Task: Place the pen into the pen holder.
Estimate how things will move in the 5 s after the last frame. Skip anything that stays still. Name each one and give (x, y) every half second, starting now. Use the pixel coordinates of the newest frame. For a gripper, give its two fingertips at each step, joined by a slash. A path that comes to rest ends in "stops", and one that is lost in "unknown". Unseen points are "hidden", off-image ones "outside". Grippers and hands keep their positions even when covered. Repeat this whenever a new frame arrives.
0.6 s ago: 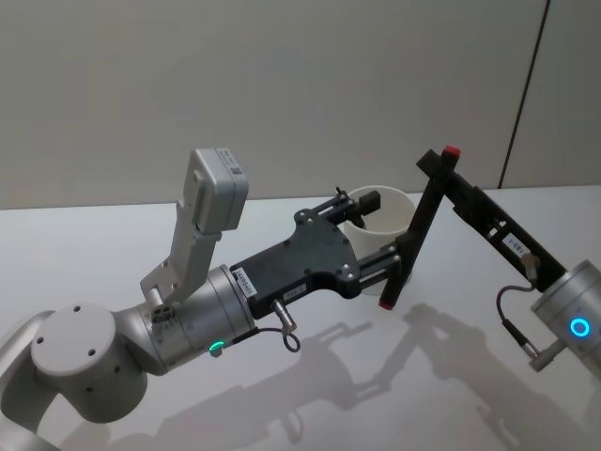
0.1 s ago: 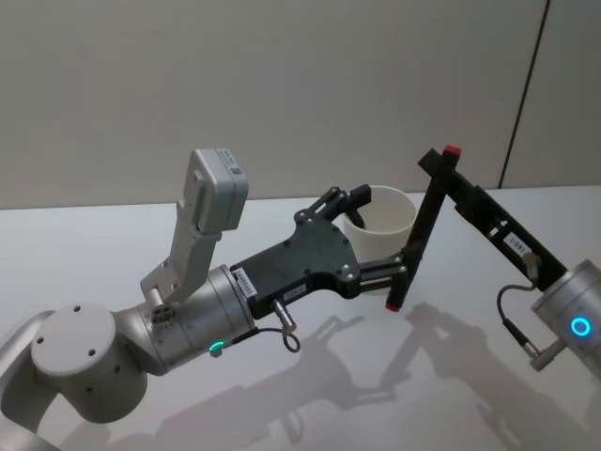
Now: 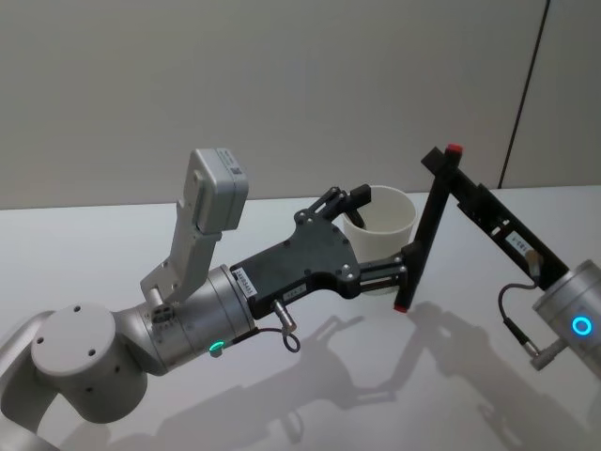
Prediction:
black marker with red ends: (427, 231) (441, 212) (455, 192) (463, 176) (465, 163) (462, 156) (455, 151) (451, 152) (445, 154) (435, 156) (426, 153)
robot's right gripper: (432, 153)/(438, 157) (455, 140)/(460, 146) (476, 115)/(480, 122) (485, 99)/(490, 106) (490, 87)/(496, 94) (486, 79)/(494, 85) (477, 78)/(486, 84) (475, 81)/(484, 86) (461, 84)/(472, 89) (450, 89)/(461, 93) (439, 86)/(450, 90)

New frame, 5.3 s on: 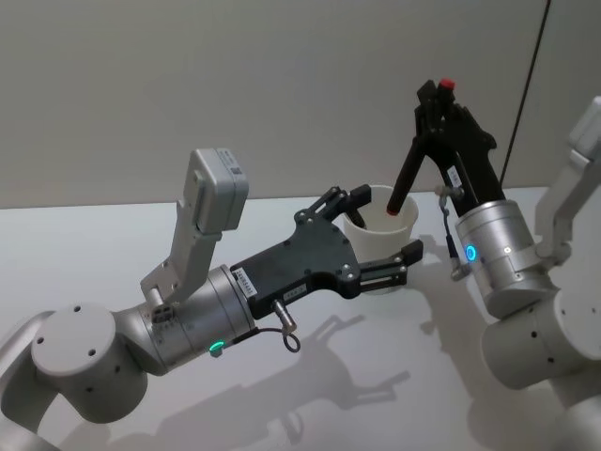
black marker with red ends: (419, 150) (402, 212) (384, 218) (367, 225) stops
robot's left gripper: (371, 195)/(419, 249) (371, 195)/(419, 249) (371, 195)/(419, 249) (371, 195)/(419, 249) (371, 195)/(419, 249) (370, 195)/(418, 248) (342, 185)/(394, 230) (303, 172)/(359, 211) (262, 161)/(321, 194) (250, 158)/(310, 189) (249, 158)/(309, 189)
robot's right gripper: (429, 85)/(441, 88) (413, 84)/(433, 87) (396, 82)/(441, 88) (390, 83)/(447, 90) (403, 83)/(462, 88) (424, 85)/(486, 89) (439, 136)/(503, 130) (459, 202)/(523, 183) (462, 208)/(526, 188) stops

